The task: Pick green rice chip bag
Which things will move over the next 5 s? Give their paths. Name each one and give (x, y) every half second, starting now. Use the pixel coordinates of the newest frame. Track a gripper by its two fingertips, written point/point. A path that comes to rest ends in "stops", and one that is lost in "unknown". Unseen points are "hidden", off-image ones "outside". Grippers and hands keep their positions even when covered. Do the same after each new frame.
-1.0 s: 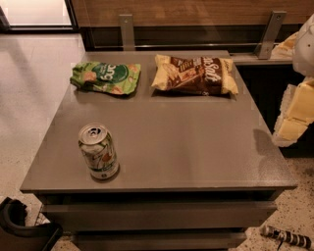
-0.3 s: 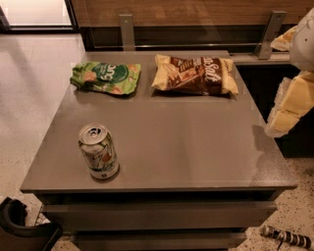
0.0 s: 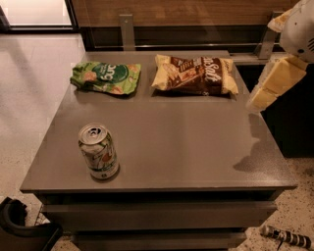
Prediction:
robot gripper: (250, 109)/(268, 26) (213, 72)/(233, 6) (182, 56)/(199, 0) (150, 53)/(160, 1) (135, 58)/(143, 9) (130, 71)/(136, 25) (116, 98)/(124, 54) (109, 99)/(117, 59) (104, 98)/(111, 64) (103, 95)/(108, 71) (103, 94)/(107, 74)

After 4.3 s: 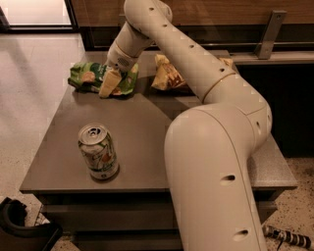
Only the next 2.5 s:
green rice chip bag: (103, 78) (102, 78) (102, 78) (101, 77) (103, 71) (110, 55)
robot gripper: (103, 96)/(108, 70) (103, 94)/(108, 73) (103, 93)/(107, 76) (103, 92)/(106, 78) (106, 85)/(109, 73) (116, 71)/(118, 58)

